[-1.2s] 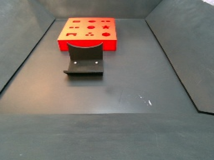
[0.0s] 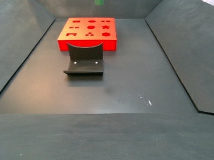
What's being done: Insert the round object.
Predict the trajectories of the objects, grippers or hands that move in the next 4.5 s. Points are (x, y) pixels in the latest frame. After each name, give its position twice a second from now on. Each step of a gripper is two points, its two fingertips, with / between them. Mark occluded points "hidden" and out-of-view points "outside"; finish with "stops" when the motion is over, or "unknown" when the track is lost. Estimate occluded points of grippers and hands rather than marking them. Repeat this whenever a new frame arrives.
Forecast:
green cylinder peg: (99, 0) (93, 2) (88, 3) (87, 7) (91, 12) (90, 15) (89, 15) (90, 15) (91, 20) (92, 25)
robot gripper: outside outside outside (82, 3)/(92, 4) (86, 9)/(96, 10) (85, 11)/(94, 13) (84, 11)/(93, 13) (85, 11)/(94, 13) (87, 16)/(95, 18) (88, 22)/(95, 23)

